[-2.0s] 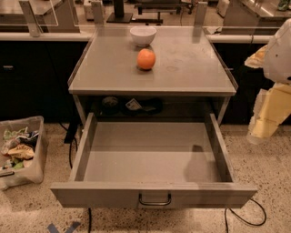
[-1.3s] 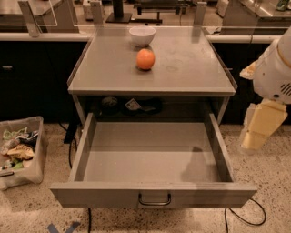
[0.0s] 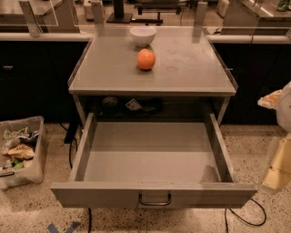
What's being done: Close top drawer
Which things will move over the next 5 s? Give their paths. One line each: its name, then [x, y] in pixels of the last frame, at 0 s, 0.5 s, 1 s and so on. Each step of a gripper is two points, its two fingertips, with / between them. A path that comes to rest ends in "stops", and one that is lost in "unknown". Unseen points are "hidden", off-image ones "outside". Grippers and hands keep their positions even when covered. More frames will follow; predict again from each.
white robot gripper with yellow fingers: [259, 103]/[269, 191] [256, 111]/[261, 199] [252, 126]/[253, 192] [247, 146]/[246, 174] [234, 167]/[233, 178] [222, 183]/[221, 190] [219, 187]/[218, 193] [206, 203]/[204, 209] [196, 210]/[195, 216] [190, 212]/[189, 217] [185, 210]/[183, 214]

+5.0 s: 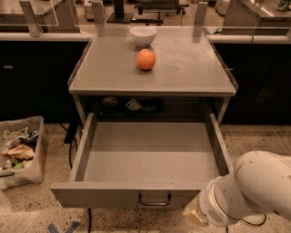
gray top drawer with black handle: [153, 159] [153, 159] [153, 159] [153, 155] [152, 150] [152, 145] [153, 138] [153, 136] [153, 131] [152, 125] [152, 118]
white robot gripper with yellow fingers: [185, 210]/[183, 214] [178, 201]/[177, 204] [176, 198]/[175, 201] [174, 191]/[173, 194] [171, 185]/[170, 188] [168, 179]/[167, 182] [165, 174]/[165, 177] [165, 168]/[164, 171] [163, 161]/[163, 164] [162, 154]/[161, 157] [160, 147]/[159, 150]

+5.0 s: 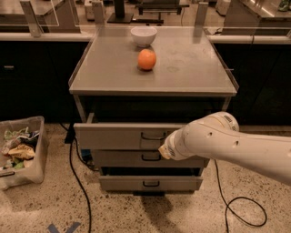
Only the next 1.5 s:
gray top drawer with black handle: [152, 118] [152, 116] [152, 114] [152, 112]
white robot gripper with yellow fingers: [160, 147]/[159, 150] [156, 141]/[155, 143] [152, 134]/[151, 136] [150, 129]/[149, 132]

